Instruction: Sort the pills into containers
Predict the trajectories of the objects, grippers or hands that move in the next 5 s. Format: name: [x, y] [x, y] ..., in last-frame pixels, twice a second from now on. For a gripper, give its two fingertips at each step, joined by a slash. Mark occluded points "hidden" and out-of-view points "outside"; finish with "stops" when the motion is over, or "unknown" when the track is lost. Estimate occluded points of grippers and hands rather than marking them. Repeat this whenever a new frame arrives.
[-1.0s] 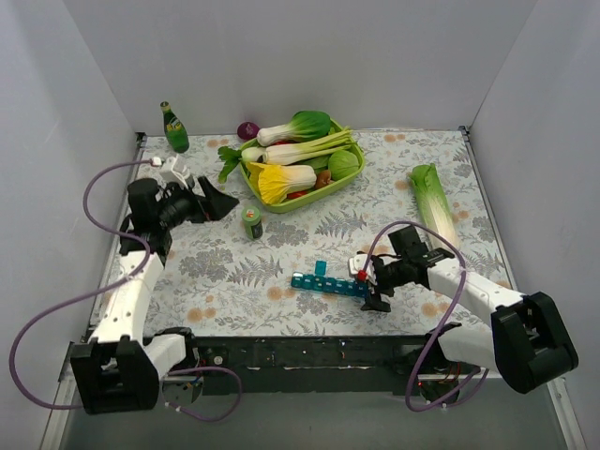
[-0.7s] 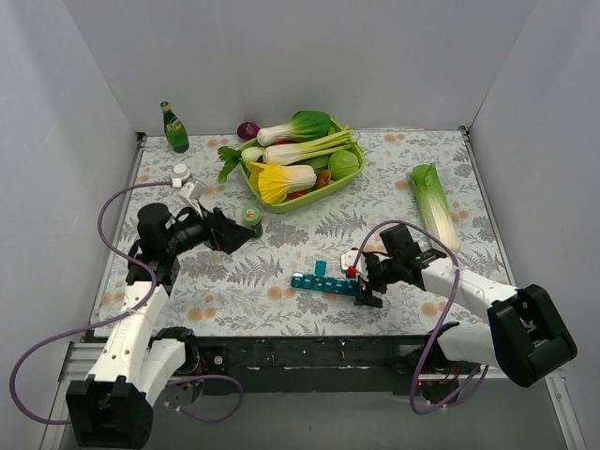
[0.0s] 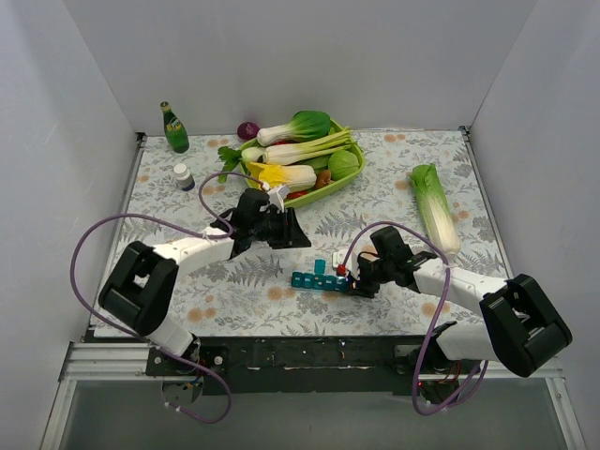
robot's left gripper: [303, 244]/[310, 243] [317, 254]/[318, 253] [321, 268]/[322, 268] [314, 276]/[316, 276] [317, 262]/[318, 262] [314, 279]/[315, 279] [309, 258]/[313, 258] [277, 245]/[294, 247] [309, 271]/[313, 271] [312, 276]/[315, 276] [313, 276]/[316, 276]
robot's right gripper: [348, 292]/[348, 277] [347, 292]/[347, 277] [345, 290]/[345, 276] [344, 289]/[344, 274] [343, 289]/[344, 274] [343, 288]/[343, 274] [343, 289]/[343, 272] [348, 298]/[348, 271] [338, 281]/[338, 279] [335, 277]/[335, 277] [334, 277]/[334, 277]

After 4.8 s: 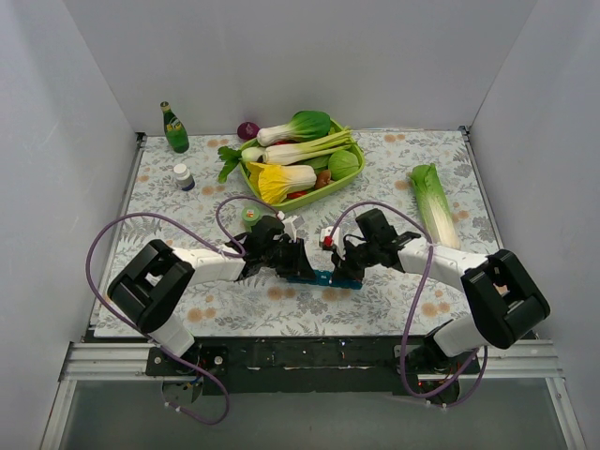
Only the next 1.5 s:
robot's right gripper: [332, 277]/[332, 277] [333, 266]/[333, 266] [341, 280]/[341, 280] [344, 272]/[344, 268]

